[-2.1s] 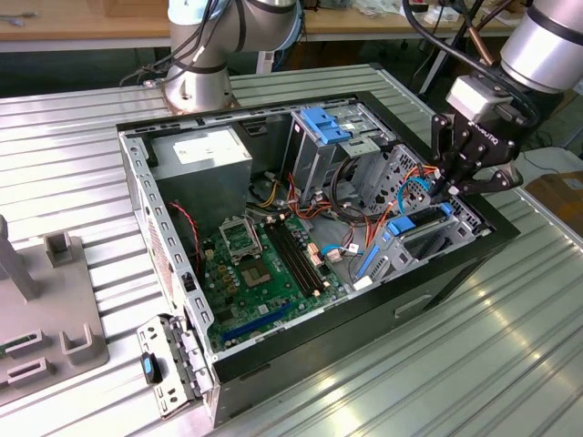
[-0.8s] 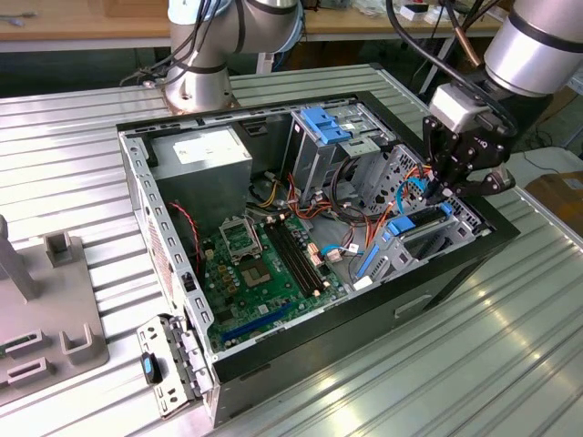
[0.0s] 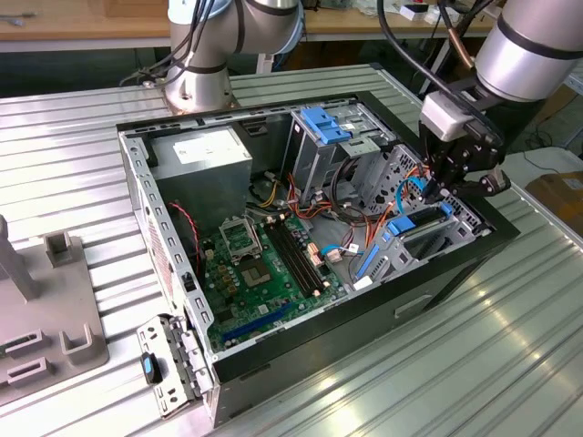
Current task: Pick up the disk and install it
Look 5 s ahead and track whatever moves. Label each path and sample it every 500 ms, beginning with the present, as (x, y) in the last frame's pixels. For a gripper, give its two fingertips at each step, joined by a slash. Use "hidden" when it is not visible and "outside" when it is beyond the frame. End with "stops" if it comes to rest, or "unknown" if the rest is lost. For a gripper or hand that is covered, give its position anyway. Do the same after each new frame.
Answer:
gripper: (432, 193)/(435, 196) (428, 196)/(431, 199) (429, 195)/(432, 199) (429, 195)/(431, 199) (426, 196)/(429, 199) (424, 199)/(427, 202) (425, 198)/(428, 201) (427, 198)/(430, 202) (426, 202)/(429, 205) stops

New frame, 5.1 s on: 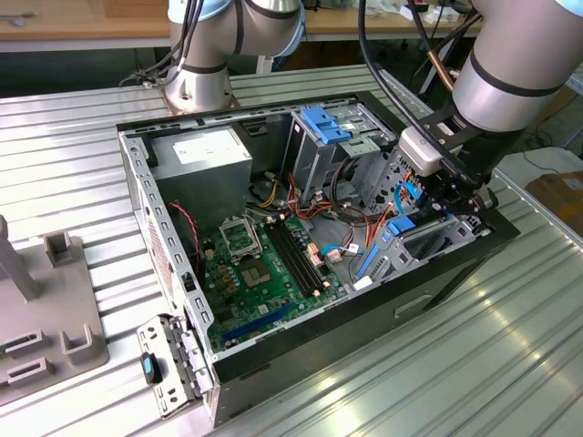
gripper: (426, 203)/(429, 207) (425, 204)/(428, 207) (425, 205)/(427, 208) (424, 206)/(427, 209) (423, 207)/(426, 210) (423, 208)/(426, 211) (422, 208)/(425, 212) (422, 208)/(425, 212) (422, 204)/(428, 212) (431, 191)/(438, 199) (437, 182)/(444, 190)

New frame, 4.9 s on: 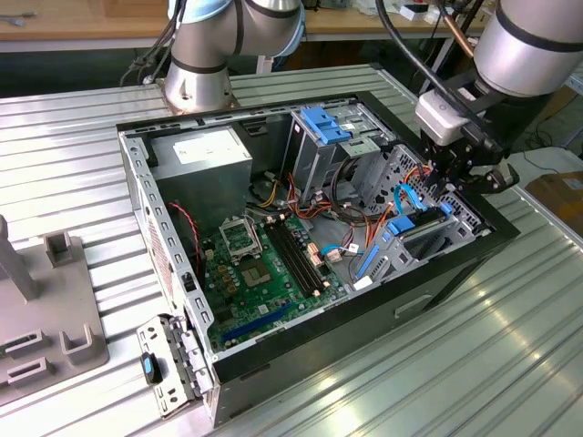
gripper: (436, 183)/(443, 191) (438, 180)/(445, 188) (440, 177)/(447, 185) (441, 176)/(448, 184) (441, 176)/(448, 184) (442, 176)/(449, 183) (445, 174)/(452, 182) stops

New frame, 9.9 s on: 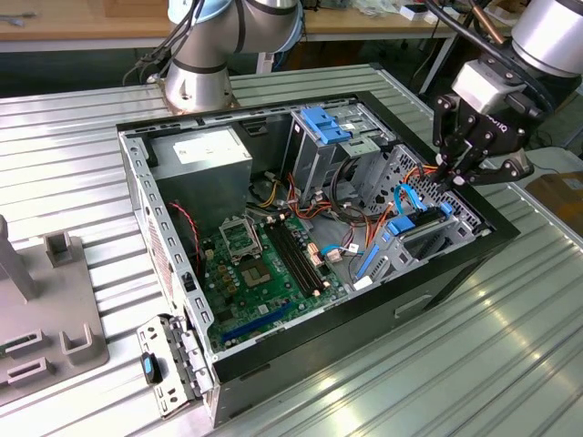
gripper: (440, 179)/(447, 187) (446, 177)/(453, 185) (448, 177)/(456, 184) (449, 176)/(457, 183) (449, 175)/(458, 182) (449, 176)/(457, 182) (447, 176)/(457, 181) (447, 176)/(457, 181) (450, 175)/(459, 180) (450, 175)/(460, 180) (457, 173)/(466, 178)

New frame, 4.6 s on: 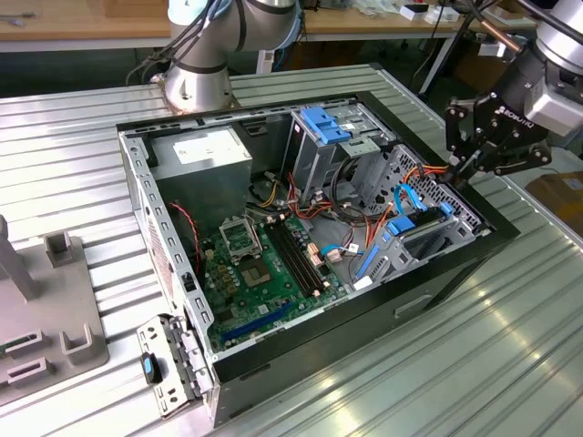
gripper: (451, 175)/(461, 180) (460, 172)/(469, 177) (468, 169)/(477, 174) (473, 168)/(482, 172) (473, 168)/(482, 172) (473, 166)/(482, 170) (473, 166)/(482, 170) (473, 167)/(482, 171) (472, 167)/(481, 171) (469, 169)/(478, 172) (467, 170)/(476, 173)

